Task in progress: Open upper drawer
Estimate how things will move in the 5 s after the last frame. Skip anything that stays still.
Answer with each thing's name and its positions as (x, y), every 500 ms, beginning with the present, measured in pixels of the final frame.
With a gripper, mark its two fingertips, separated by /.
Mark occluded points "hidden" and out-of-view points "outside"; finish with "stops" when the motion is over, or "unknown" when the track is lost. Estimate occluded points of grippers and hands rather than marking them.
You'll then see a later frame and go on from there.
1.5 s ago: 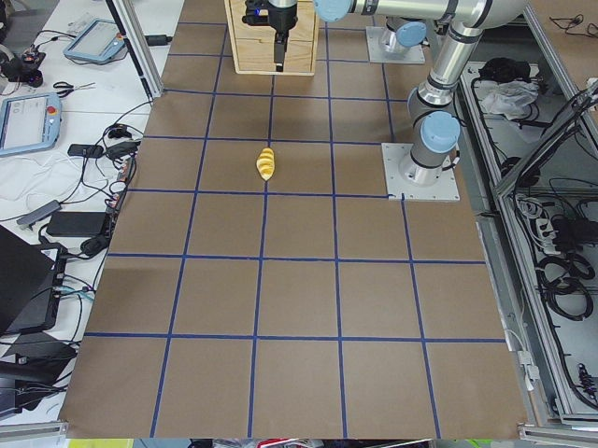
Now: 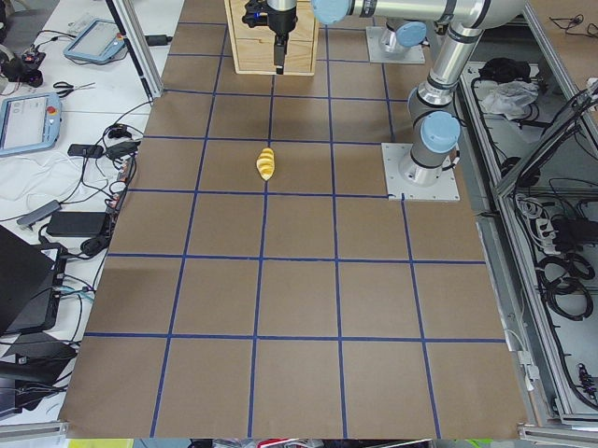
black robot gripper: (279, 74)/(279, 60) (276, 63)/(276, 49) (272, 51)/(272, 39) (268, 40)/(268, 28) (269, 40)/(269, 28) (270, 39)/(270, 27) (270, 43)/(270, 30) (269, 46)/(269, 34) (269, 49)/(269, 37) (269, 52)/(269, 39) (269, 54)/(269, 42)

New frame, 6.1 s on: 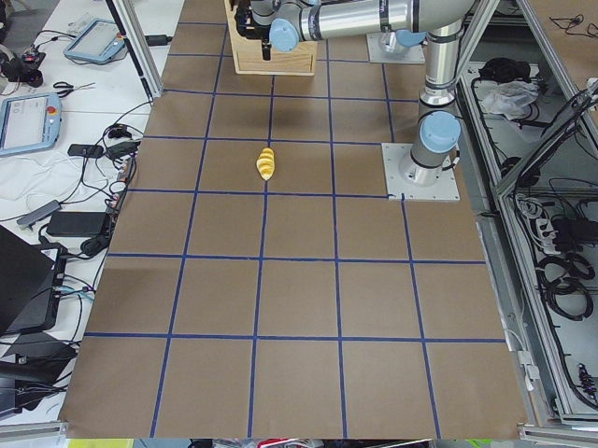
wooden drawer with black handle: (271, 14) (271, 18) (270, 22) (270, 25) (270, 28) stops
black robot gripper: (266, 60)/(266, 48) (266, 64)/(266, 51) (266, 68)/(266, 55) (265, 72)/(265, 59) (265, 74)/(265, 61) (267, 77)/(267, 64) (271, 84)/(271, 70) (282, 70)/(282, 56) stops

